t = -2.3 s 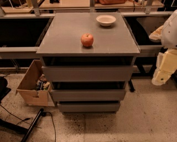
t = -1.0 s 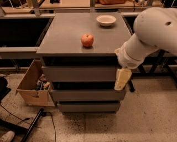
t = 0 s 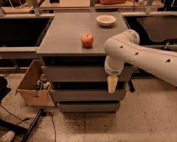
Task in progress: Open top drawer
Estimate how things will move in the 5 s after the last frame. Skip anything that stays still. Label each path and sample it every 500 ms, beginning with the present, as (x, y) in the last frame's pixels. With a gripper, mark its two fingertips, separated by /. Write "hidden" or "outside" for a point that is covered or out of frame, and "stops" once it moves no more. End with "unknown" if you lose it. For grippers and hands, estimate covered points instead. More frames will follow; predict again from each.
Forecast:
grey top drawer: (88, 70) (88, 70) (88, 70) (88, 71) (88, 71) (88, 74) (88, 77) (88, 77) (88, 78) (88, 80) (88, 83)
robot gripper with yellow fingers: (111, 92)/(111, 60) (112, 92)/(112, 63) (112, 91)/(112, 65) (110, 91)/(111, 68) (109, 90)/(110, 71) (111, 86)/(111, 77) (112, 83)/(112, 81) (112, 84)/(112, 81) (113, 85)/(113, 83) (115, 89)/(115, 86) (119, 94)/(119, 91)

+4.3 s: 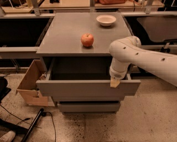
grey top drawer: (88, 79) (88, 82) (88, 85) (88, 88) (88, 90) (89, 90) (88, 90) (88, 90) (88, 90) (88, 92) (88, 95)
robot gripper with yellow fingers: (113, 87)/(113, 84) (118, 92)/(118, 89) (122, 98)/(122, 95) (127, 103)/(127, 100) (131, 106)/(131, 103) (132, 108)/(132, 103) (131, 112)/(132, 99) (131, 115)/(132, 93) (131, 121)/(132, 94) (132, 129)/(133, 105) (133, 126)/(133, 115)

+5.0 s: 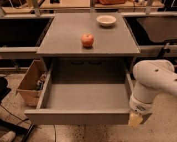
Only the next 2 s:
grey top drawer: (88, 95) (88, 100) stops
robot gripper with yellow fingers: (133, 126)/(133, 115) (135, 130)/(135, 124) (135, 131)/(135, 127) (136, 131)/(136, 119) (141, 131)/(142, 95)

